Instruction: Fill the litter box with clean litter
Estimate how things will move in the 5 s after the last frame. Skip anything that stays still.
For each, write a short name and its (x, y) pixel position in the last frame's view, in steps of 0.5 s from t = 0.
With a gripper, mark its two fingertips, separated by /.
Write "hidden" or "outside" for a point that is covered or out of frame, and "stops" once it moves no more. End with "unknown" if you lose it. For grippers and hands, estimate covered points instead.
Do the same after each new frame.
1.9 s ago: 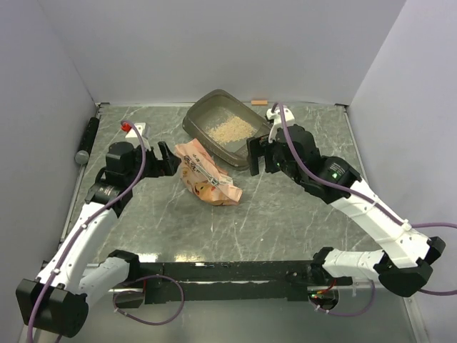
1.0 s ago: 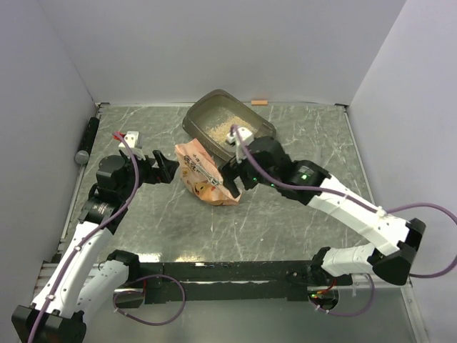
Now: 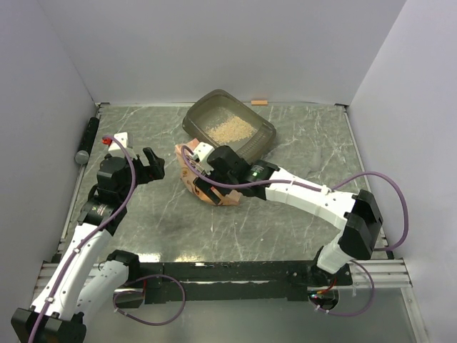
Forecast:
long bag clip: (205, 172) hidden hidden (260, 169) (274, 191) (287, 210) stops
robot's left gripper: (138, 163)/(162, 160) (138, 163)/(162, 160) (138, 163)/(163, 160) (139, 164)/(163, 160) (139, 164)/(163, 160) (139, 164)/(163, 160) (149, 153)/(173, 152) (169, 134)/(187, 135) (187, 142)/(198, 143) (197, 154)/(206, 155) (204, 157)/(204, 157)
robot's right gripper: (209, 193)/(224, 175) (212, 184)/(216, 180) (219, 176)/(219, 175) (261, 164)/(263, 163) (289, 201)/(292, 201) (280, 206)/(293, 209) (267, 180)/(285, 182) (249, 194)/(267, 191) (260, 201)/(278, 198) (262, 206)/(280, 202) (263, 207)/(281, 203)

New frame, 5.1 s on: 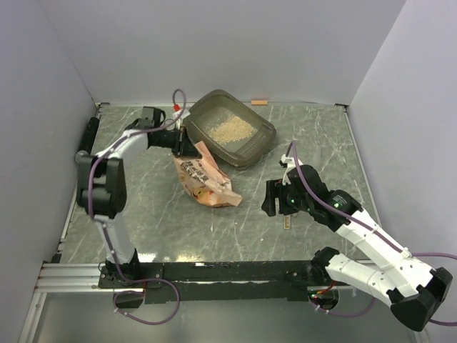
orange litter bag: (204, 179) (206, 180) (203, 185) (203, 188) (204, 191) (204, 193) (205, 196) (205, 199) (206, 200) (203, 191) (201, 182)
robot's left gripper: (202, 157)/(202, 157) (195, 150)/(195, 150) (186, 160)/(186, 160) (185, 164)/(185, 164) (188, 169)/(190, 171) (189, 153)/(195, 170) (206, 161)/(209, 178) (210, 171)/(214, 188) (213, 183)/(213, 183) (200, 171)/(200, 171) (184, 155)/(184, 155)
robot's right gripper: (262, 207)/(280, 203) (242, 181)/(259, 174) (216, 172)/(226, 153) (205, 173)/(208, 151) (211, 177)/(211, 177) (215, 178)/(215, 178) (217, 183)/(217, 183) (220, 187)/(220, 187) (223, 189)/(223, 189) (233, 182)/(242, 159) (244, 180)/(260, 162)

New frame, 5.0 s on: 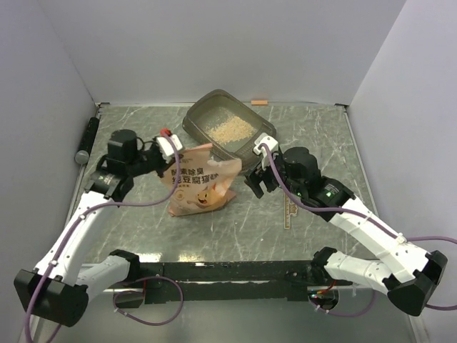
orange litter bag: (201, 182) (187, 168) (188, 177) (193, 186) (199, 193) (201, 196) (201, 194) stops
clear plastic scoop: (315, 161) (315, 161) (315, 161) hidden (315, 161) (315, 161) (315, 161) (309, 149) (297, 123) (240, 175) (226, 188)
robot's left gripper: (182, 154)/(182, 154) (172, 143)/(172, 143) (177, 164)/(177, 164) (184, 179)/(184, 179) (191, 188)/(191, 188) (193, 190)/(193, 190) (189, 178)/(189, 179) (183, 153)/(187, 163) (189, 135)/(192, 141) (196, 150)/(198, 159) (197, 172)/(196, 181)
robot's right gripper: (245, 180)/(260, 163) (243, 171)/(261, 157) (257, 180)/(276, 167) (293, 177)/(313, 181) (301, 176)/(319, 185) (294, 173)/(311, 183) (293, 177)/(306, 183) (298, 177)/(302, 179) (283, 147)/(288, 147) (256, 205)/(258, 200) (251, 218)/(252, 213)

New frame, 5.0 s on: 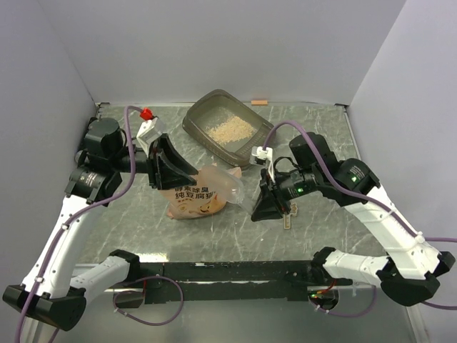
clear plastic scoop: (226, 188) (223, 188) (221, 188) (219, 188) (221, 179) (223, 170) (223, 164) (216, 152) stops
robot's left gripper: (197, 172)/(196, 181) (201, 174)/(200, 182) (205, 173)/(205, 180) (208, 175)/(208, 175) (204, 162)/(204, 163) (204, 160)/(204, 160) (195, 157)/(196, 157) (187, 144)/(187, 144) stops
robot's right gripper: (251, 218)/(252, 213) (245, 217)/(246, 213) (243, 217)/(244, 213) (241, 216)/(242, 211) (252, 198)/(262, 179) (246, 184)/(257, 163) (243, 141)/(254, 133) (255, 154)/(254, 147) (246, 162)/(243, 152) (241, 159)/(240, 151) (240, 157)/(239, 149)

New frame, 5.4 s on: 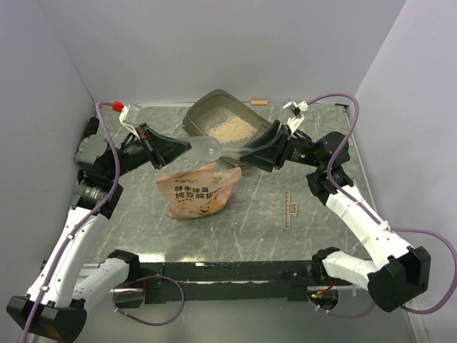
clear plastic scoop: (214, 149) (215, 153) (232, 148) (243, 155) (247, 165) (239, 163) (232, 163) (231, 168) (232, 174) (230, 179) (227, 181)
robot's left gripper: (190, 144)/(190, 144) (188, 144)/(192, 148) (181, 147)/(191, 160) (189, 166)/(196, 183) (196, 175)/(197, 176) (191, 181)/(191, 181) (186, 183)/(186, 183) (189, 180)/(189, 180) (197, 181)/(197, 181) (199, 180)/(199, 180) (199, 186)/(199, 186)
robot's right gripper: (239, 157)/(239, 150) (239, 157)/(239, 153) (255, 152)/(257, 149) (266, 165)/(269, 163) (268, 172)/(272, 169) (259, 170)/(263, 166) (249, 167)/(252, 162) (249, 170)/(251, 164) (252, 176)/(253, 170) (253, 183)/(254, 176) (238, 182)/(239, 177)

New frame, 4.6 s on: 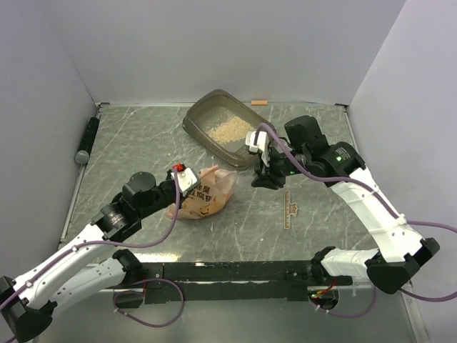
orange litter bag: (202, 194) (204, 196) (205, 197) (206, 198) (202, 199) (190, 200) (187, 202) (186, 202) stops
clear plastic scoop: (229, 180) (226, 182) (224, 184) (221, 187) (212, 189) (200, 193) (198, 197) (204, 200) (215, 203) (221, 205) (226, 207)
robot's left gripper: (200, 181)/(200, 181) (199, 187)/(199, 187) (202, 194)/(202, 194) (204, 195)/(204, 195) (202, 195)/(202, 195) (184, 191)/(184, 191) (194, 199)/(194, 199) stops
robot's right gripper: (251, 184)/(252, 178) (233, 179)/(235, 175) (237, 179)/(240, 177) (232, 183)/(236, 182) (222, 188)/(226, 188) (198, 196)/(201, 196) (200, 201)/(202, 202) (216, 203)/(218, 204) (231, 206)/(232, 207) (240, 210)/(241, 211) (247, 213)/(247, 214)

